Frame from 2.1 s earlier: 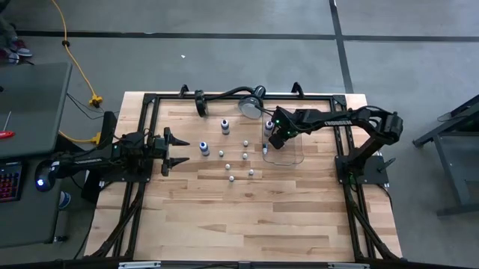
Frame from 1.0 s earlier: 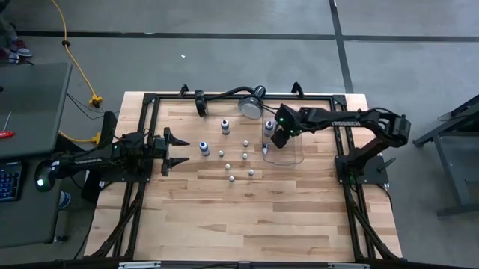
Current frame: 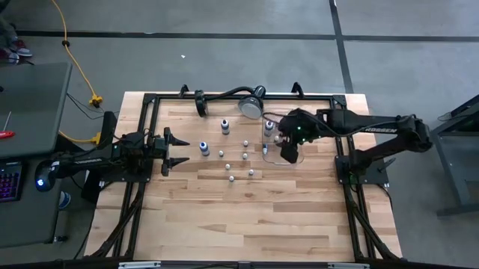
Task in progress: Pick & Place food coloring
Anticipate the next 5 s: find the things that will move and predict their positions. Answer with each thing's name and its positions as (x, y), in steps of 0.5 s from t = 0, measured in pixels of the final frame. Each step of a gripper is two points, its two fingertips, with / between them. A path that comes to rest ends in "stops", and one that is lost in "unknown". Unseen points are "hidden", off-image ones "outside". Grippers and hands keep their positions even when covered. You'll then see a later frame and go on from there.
robot's right gripper: (276, 145)/(279, 136) (268, 162)/(269, 153) (250, 167)/(248, 158) (224, 158)/(223, 149) (211, 154)/(212, 143) (202, 152)/(206, 141) (203, 152)/(206, 140) (201, 151)/(205, 139) (199, 151)/(202, 140) (199, 149)/(202, 141) (200, 147)/(202, 143)

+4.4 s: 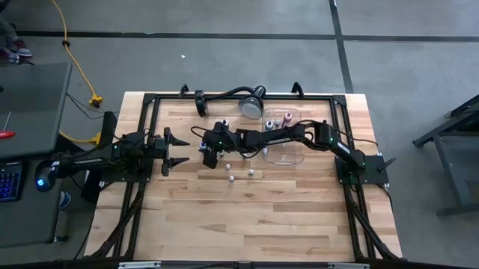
large blue food coloring bottle: (204, 149) (205, 148) (205, 148) (205, 146) (197, 132) (189, 125) (217, 125) (253, 120) (288, 115) (294, 128) (288, 136)
robot's right gripper: (199, 150)/(203, 140) (200, 147)/(202, 143) (200, 148)/(202, 143) (202, 145)/(204, 140) (195, 129)/(197, 124) (186, 123)/(188, 117) (212, 125)/(214, 119) (249, 118)/(252, 113) (284, 108)/(290, 104) (287, 126)/(292, 123) (284, 134)/(289, 131)

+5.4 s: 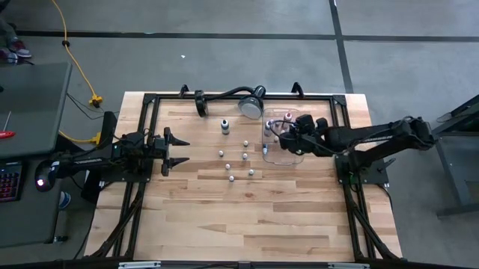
robot's right gripper: (290, 125)/(295, 123) (288, 124)/(293, 123) (291, 124)/(296, 123) (289, 124)/(294, 123) (288, 124)/(294, 123) (287, 125)/(294, 123) (293, 121)/(300, 119) (292, 127)/(298, 123) (288, 129)/(293, 123) (275, 150)/(276, 142) (265, 159)/(266, 151)

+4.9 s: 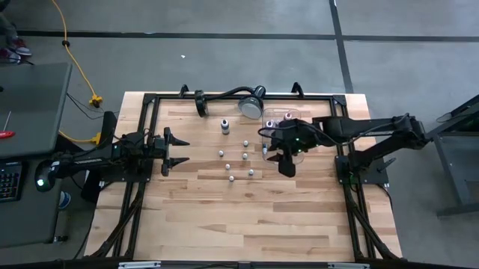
robot's right gripper: (267, 159)/(268, 151) (258, 168)/(256, 160) (253, 174)/(251, 166) (252, 172)/(251, 164) (253, 175)/(252, 168) (251, 175)/(250, 168) (251, 176)/(250, 169) (251, 174)/(251, 170) (250, 173)/(250, 171) (243, 158)/(243, 156) (244, 152)/(244, 150)

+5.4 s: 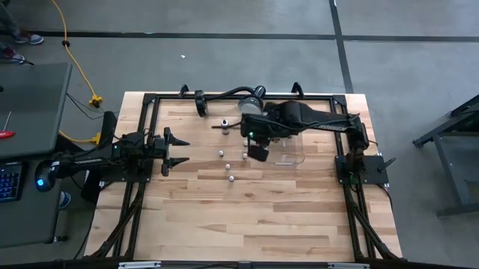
robot's right gripper: (257, 135)/(258, 133) (280, 129)/(281, 127) (288, 143)/(290, 142) (288, 147)/(289, 146) (287, 146)/(289, 145) (284, 143)/(286, 142) (285, 141)/(287, 140) (283, 142)/(288, 140) (283, 137)/(288, 135) (279, 133)/(283, 130) (264, 126)/(268, 121)

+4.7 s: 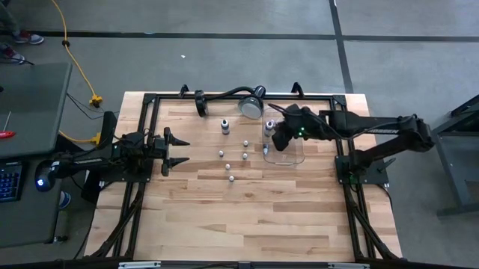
robot's right gripper: (273, 129)/(277, 125) (256, 126)/(259, 120) (237, 160)/(237, 154) (235, 171)/(234, 165) (238, 178)/(237, 173) (236, 182)/(234, 172) (232, 183)/(230, 173) (232, 182)/(231, 174) (232, 181)/(231, 175) stops

